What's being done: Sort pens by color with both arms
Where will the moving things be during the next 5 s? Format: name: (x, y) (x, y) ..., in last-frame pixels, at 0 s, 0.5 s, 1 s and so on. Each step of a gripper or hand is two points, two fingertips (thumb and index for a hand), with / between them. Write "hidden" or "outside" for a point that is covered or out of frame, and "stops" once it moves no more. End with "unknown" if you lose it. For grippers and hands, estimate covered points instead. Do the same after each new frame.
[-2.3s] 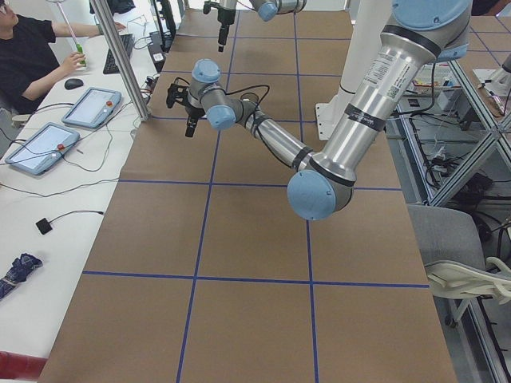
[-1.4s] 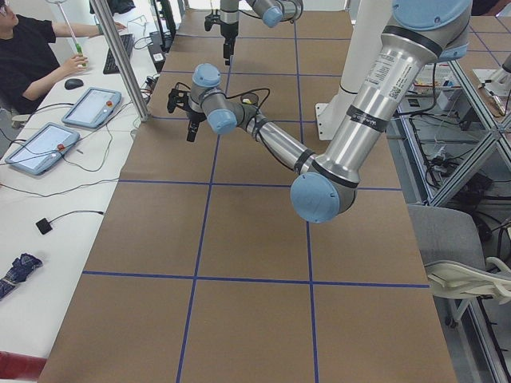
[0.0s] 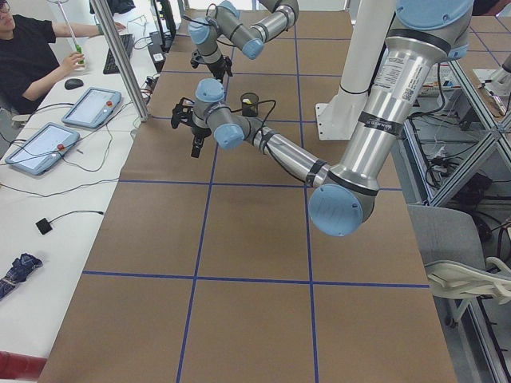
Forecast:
robot's left gripper: (195, 156)/(200, 137) (201, 160)/(206, 141) stops
robot's right gripper: (224, 92)/(231, 77) (231, 103)/(237, 87) (234, 107)/(239, 92) (238, 106)/(241, 96) (241, 106)/(244, 96) stops

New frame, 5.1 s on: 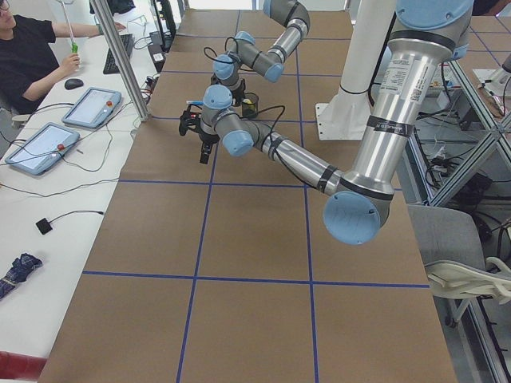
green highlighter pen: (248, 105) (248, 105) (248, 105) (248, 105) (247, 102) (245, 95) (243, 87) (231, 79) (218, 71) (205, 75) (193, 92)
hand on the left: (75, 54)/(79, 57) (54, 56)/(59, 60) (55, 59)/(61, 64) (58, 62)/(63, 66) (58, 63)/(63, 66) (56, 61)/(62, 65) (54, 59)/(61, 64) (54, 58)/(60, 64) (54, 58)/(60, 63) (55, 56)/(60, 61) (55, 52)/(60, 56)
robot's left gripper: (203, 162)/(208, 143) (203, 162)/(208, 143) (203, 162)/(208, 143) (203, 162)/(208, 143) (203, 162)/(208, 143) (203, 162)/(208, 143) (203, 162)/(208, 143) (203, 163)/(208, 144) (203, 165)/(208, 145) (203, 168)/(207, 149) (202, 172)/(206, 153)
robot's right gripper: (242, 103)/(244, 97) (244, 104)/(245, 98) (244, 104)/(246, 98) (245, 103)/(246, 99) (245, 102)/(246, 99) (244, 96)/(245, 93) (239, 82)/(241, 79) (234, 59)/(235, 57) (220, 50)/(221, 48) (210, 66)/(211, 65) (201, 85)/(202, 83)

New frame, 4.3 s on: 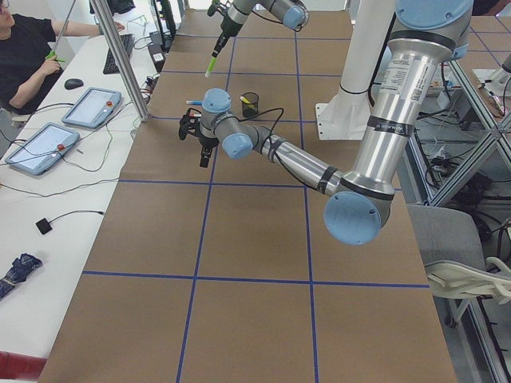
green highlighter pen: (211, 66) (198, 85) (192, 95) (190, 100) (190, 105) (193, 109) (196, 113) hidden hidden hidden (204, 122)
hand on the left: (54, 57)/(60, 63) (55, 54)/(60, 58) (50, 49)/(55, 53) (40, 44)/(45, 48) (38, 45)/(43, 49) (47, 55)/(52, 58) (56, 65)/(61, 68) stops
robot's left gripper: (203, 166)/(208, 147) (202, 170)/(206, 151) (201, 173)/(205, 154) (201, 175)/(205, 156) (201, 176)/(205, 157) (201, 178)/(204, 159) (200, 179)/(204, 160) (200, 181)/(203, 161) (199, 179)/(202, 159) (196, 162)/(200, 143) (199, 137)/(201, 117)
robot's right gripper: (214, 56)/(215, 54) (204, 79)/(205, 78) (199, 89)/(200, 87) (198, 93)/(199, 90) (196, 100)/(197, 98) (197, 103)/(198, 100) (202, 108)/(203, 105) (204, 110)/(205, 106) (204, 111)/(206, 100) (192, 94)/(194, 83) (178, 65)/(181, 57)

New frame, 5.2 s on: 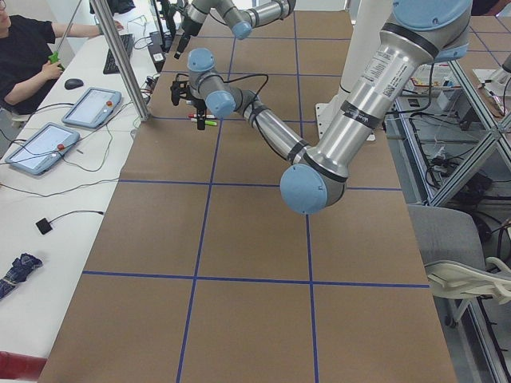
robot's left gripper: (203, 124)/(204, 105) (211, 103)/(210, 87) (218, 93)/(216, 78) (228, 89)/(226, 76) (233, 91)/(231, 79) (239, 100)/(238, 89) (244, 102)/(243, 92) stops
robot's right gripper: (176, 56)/(180, 48) (178, 46)/(183, 39) (185, 47)/(190, 41) (193, 47)/(198, 41) (199, 47)/(202, 42) stops

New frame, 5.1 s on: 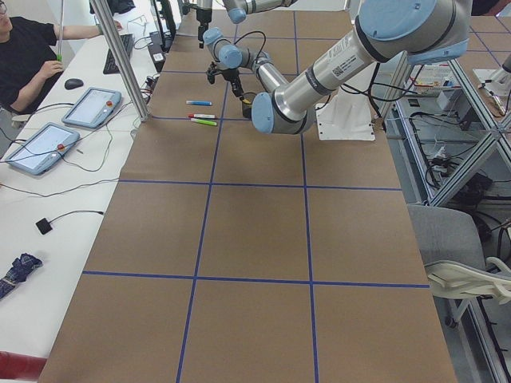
yellow highlighter pen: (249, 104) (249, 104) (249, 104) (249, 103) (251, 100) (253, 97) (252, 93) (244, 87) (235, 81) (214, 89) (194, 97)
robot's left gripper: (243, 100)/(242, 94) (243, 100)/(243, 94) (243, 101)/(243, 95) (243, 101)/(243, 96) (243, 98)/(243, 96) (244, 94)/(244, 92) (250, 86)/(249, 84) (246, 78)/(246, 76) (228, 73)/(228, 71) (207, 84)/(207, 81) (196, 95)/(196, 92)

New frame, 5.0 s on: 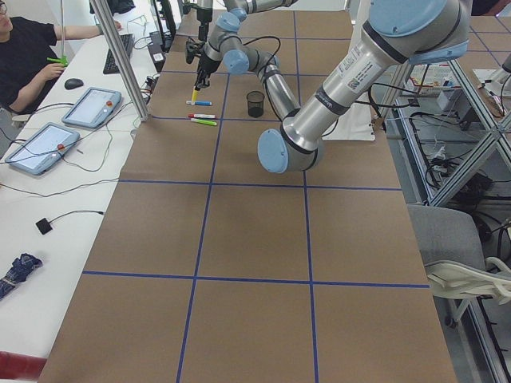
yellow highlighter pen: (195, 96) (190, 107) (185, 119) (186, 121) (188, 120) (194, 122) (199, 124) hidden hidden hidden (199, 124)
robot's left gripper: (196, 94)/(196, 91) (197, 105)/(196, 102) (193, 118)/(192, 115) (195, 112)/(194, 109) (196, 117)/(195, 114) (198, 121)/(195, 110) (197, 113)/(194, 97) (171, 123)/(173, 110) (150, 172)/(161, 157) (161, 217)/(173, 199) (174, 245)/(184, 224)
robot's right gripper: (202, 48)/(205, 42) (202, 47)/(205, 41) (202, 46)/(205, 41) (203, 46)/(205, 40) (202, 46)/(205, 40) (202, 45)/(205, 40) (201, 43)/(205, 38) (201, 39)/(205, 33) (204, 33)/(207, 26) (215, 30)/(218, 23) (226, 26)/(229, 18)

